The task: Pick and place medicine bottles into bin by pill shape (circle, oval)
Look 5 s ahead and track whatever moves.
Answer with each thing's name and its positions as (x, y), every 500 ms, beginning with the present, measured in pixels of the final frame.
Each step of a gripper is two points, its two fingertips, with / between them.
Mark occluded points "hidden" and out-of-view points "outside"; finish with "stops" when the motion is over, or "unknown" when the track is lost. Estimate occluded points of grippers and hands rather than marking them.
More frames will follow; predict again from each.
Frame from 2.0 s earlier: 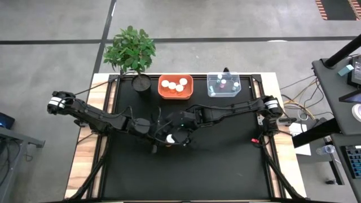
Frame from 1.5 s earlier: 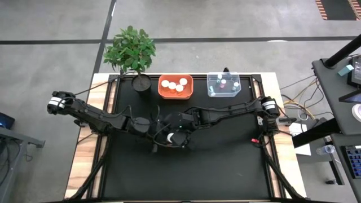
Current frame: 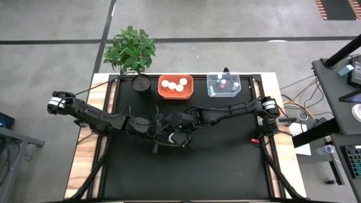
amber pill bottle with white cap: (171, 140) hidden hidden (186, 92) (186, 91) stops
left gripper: (171, 144)/(174, 136) (166, 136)/(168, 126) (162, 130)/(163, 117) (162, 127)/(162, 111) (163, 126)/(162, 111) (163, 126)/(162, 111) (163, 125)/(162, 111) (162, 125)/(161, 111) (160, 125)/(159, 110) (154, 123)/(153, 109) (149, 121)/(147, 110)
right gripper: (172, 143)/(169, 136) (177, 139)/(175, 133) (181, 125)/(179, 119) (184, 95)/(184, 89) (184, 94)/(184, 88) (185, 93)/(185, 87) (186, 96)/(186, 85) (190, 104)/(190, 92) (201, 117)/(200, 108) (214, 117)/(214, 107) (223, 116)/(223, 106)

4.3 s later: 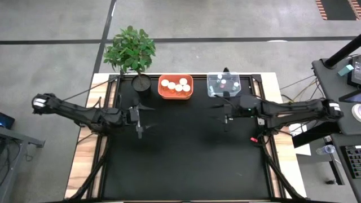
left gripper: (157, 125)/(155, 109) (151, 122)/(149, 109) (146, 120)/(145, 112) (138, 117)/(137, 111) (140, 117)/(139, 111) (140, 115)/(140, 109) (142, 116)/(141, 110) (143, 117)/(142, 111) stops
right gripper: (210, 117)/(210, 107) (221, 117)/(221, 107) (227, 116)/(227, 106) (232, 110)/(234, 104) (234, 112)/(235, 107) (230, 115)/(230, 111) (229, 112)/(230, 109) stops

